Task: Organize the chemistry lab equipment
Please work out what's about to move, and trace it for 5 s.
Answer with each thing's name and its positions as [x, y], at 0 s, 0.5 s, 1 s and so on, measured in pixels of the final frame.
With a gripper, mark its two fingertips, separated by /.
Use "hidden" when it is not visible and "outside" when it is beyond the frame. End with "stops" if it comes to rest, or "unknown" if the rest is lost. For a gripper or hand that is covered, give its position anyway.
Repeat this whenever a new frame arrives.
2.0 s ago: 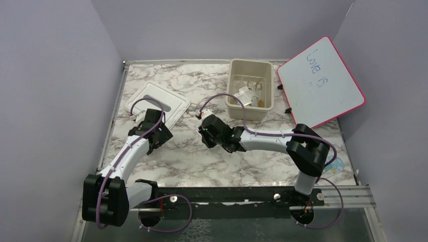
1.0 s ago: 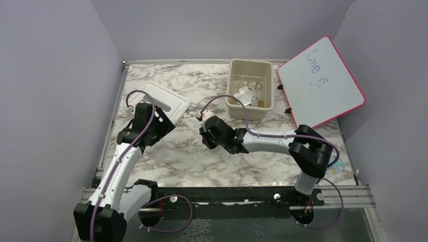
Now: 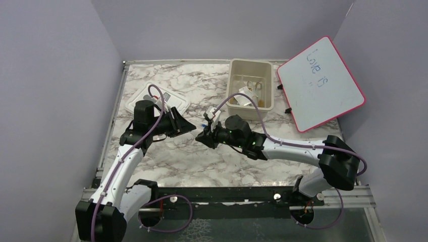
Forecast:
blue-capped test tube: [199, 124] [199, 124] [195, 118] [199, 108] [197, 109] [198, 109] [201, 111] [202, 125] [204, 134] [205, 139] [203, 130]
robot's left gripper: [192, 128]/[196, 127] [193, 129]/[194, 128] [194, 111]/[195, 111] [195, 102]/[195, 101] [195, 105]/[195, 104] [195, 107]/[195, 106] [183, 106]/[193, 105] [189, 118]/[197, 127] [206, 138]/[207, 144] [206, 141]/[206, 143] [204, 134]/[205, 136]
robot's right gripper: [196, 138]/[197, 136] [195, 139]/[198, 135] [198, 128]/[204, 128] [197, 115]/[197, 117] [198, 111]/[198, 113] [199, 111]/[199, 112] [212, 114]/[213, 113] [209, 125]/[211, 124] [208, 135]/[209, 133] [207, 137]/[208, 135] [205, 128]/[210, 124]

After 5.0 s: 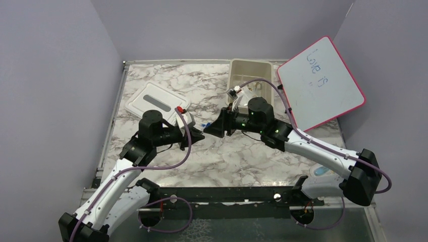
blue-capped test tube: [203, 130] [202, 128] [201, 128] [184, 129] [166, 131] [156, 132] hidden hidden hidden hidden hidden
robot's left gripper: [204, 134]/[205, 136] [203, 132]/[204, 133] [203, 132]/[204, 133] [180, 113]/[195, 125] [118, 97]/[143, 99] [101, 102]/[127, 97] [101, 102]/[127, 97] [104, 101]/[130, 96] [105, 102]/[131, 97] [111, 100]/[137, 96] [112, 100]/[138, 95]
robot's right gripper: [205, 128]/[210, 125] [204, 118]/[208, 116] [203, 120]/[204, 119] [199, 116]/[200, 115] [170, 133]/[172, 131] [157, 130]/[158, 128] [154, 132]/[156, 130] [154, 132]/[155, 131] [153, 133]/[155, 131] [158, 136]/[159, 135] [155, 138]/[162, 132]

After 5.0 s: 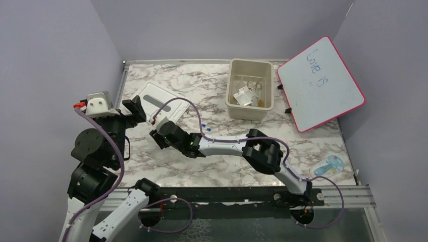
blue-capped test tube: [203, 127] hidden hidden hidden hidden [203, 127] [206, 129] [205, 129] [205, 127] [204, 119] [203, 113]
robot's left gripper: [112, 99]/[138, 95] [120, 98]/[147, 95] [155, 113]/[177, 114] [171, 120]/[190, 121] [175, 118]/[194, 118] [175, 119]/[193, 118] [185, 126]/[200, 122] [196, 127]/[204, 124] [201, 123]/[201, 122] [200, 119]/[201, 118] [197, 106]/[198, 106]
robot's right gripper: [155, 139]/[162, 132] [159, 136]/[170, 127] [200, 135]/[211, 130] [209, 135]/[216, 129] [206, 129]/[209, 126] [212, 135]/[212, 134] [211, 130]/[211, 128] [210, 132]/[211, 130] [209, 133]/[210, 129] [206, 130]/[212, 122] [205, 112]/[205, 113]

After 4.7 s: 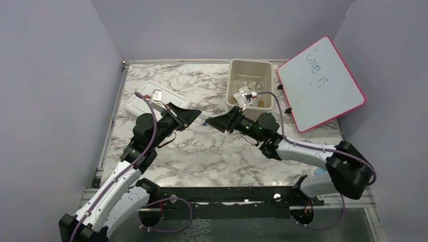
blue-capped test tube: [204, 116] [202, 111] [197, 110] [193, 112] hidden hidden hidden hidden hidden hidden hidden
robot's left gripper: [199, 111]/[200, 111] [196, 105]/[197, 104] [190, 107]/[194, 105] [138, 95]/[156, 91] [113, 93]/[137, 88] [101, 101]/[125, 93] [102, 102]/[126, 95] [103, 103]/[127, 96] [104, 103]/[128, 96] stops
robot's right gripper: [206, 120]/[210, 119] [205, 111]/[204, 112] [206, 110]/[205, 111] [192, 117]/[193, 116] [176, 138]/[178, 137] [168, 139]/[170, 137] [165, 140]/[167, 138] [164, 140]/[166, 138] [163, 142]/[167, 139] [166, 148]/[173, 142] [168, 144]/[169, 143]

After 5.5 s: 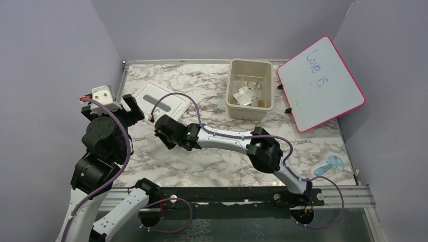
blue-capped test tube: [199, 123] [199, 123] [199, 123] hidden [199, 123] [199, 122] [201, 119] [200, 108] [198, 103] [198, 107] [197, 111]
robot's left gripper: [109, 103]/[133, 97] [109, 103]/[133, 97] [111, 103]/[135, 97] [143, 110]/[164, 107] [166, 120]/[184, 117] [169, 123]/[187, 120] [174, 125]/[191, 122] [188, 112]/[203, 112] [199, 111]/[203, 111] [200, 114]/[201, 115] [197, 119]/[198, 119]
robot's right gripper: [164, 142]/[166, 141] [161, 142]/[163, 141] [168, 142]/[172, 138] [195, 122]/[204, 117] [197, 127]/[204, 121] [196, 121]/[199, 119] [200, 123]/[201, 122] [198, 99]/[199, 99] [197, 100]/[198, 101] [196, 101]/[199, 103] [198, 101]/[202, 101]

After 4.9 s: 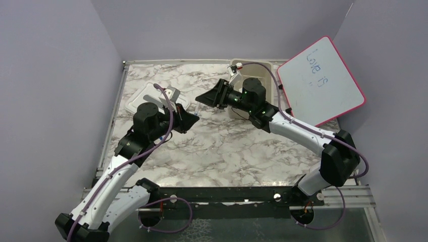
blue-capped test tube: [197, 110] [199, 118] [199, 118] [202, 109] [206, 98] [207, 94] [206, 94] [206, 94] [205, 97] hidden hidden
robot's left gripper: [198, 116]/[199, 117] [198, 126]/[199, 126] [198, 127]/[199, 127] [191, 117]/[204, 123] [191, 100]/[198, 98] [196, 95]/[199, 93] [200, 96]/[202, 95] [199, 97]/[202, 96] [200, 97]/[200, 97] [185, 117]/[186, 117] [170, 140]/[172, 140]
robot's right gripper: [197, 99]/[201, 99] [201, 108]/[204, 108] [202, 109]/[203, 110] [207, 111]/[207, 111] [213, 91]/[213, 92] [213, 88]/[213, 89] [213, 88]/[212, 89] [213, 89]/[212, 90] [213, 89]/[212, 92] [215, 104]/[220, 109] [220, 123]/[225, 126]

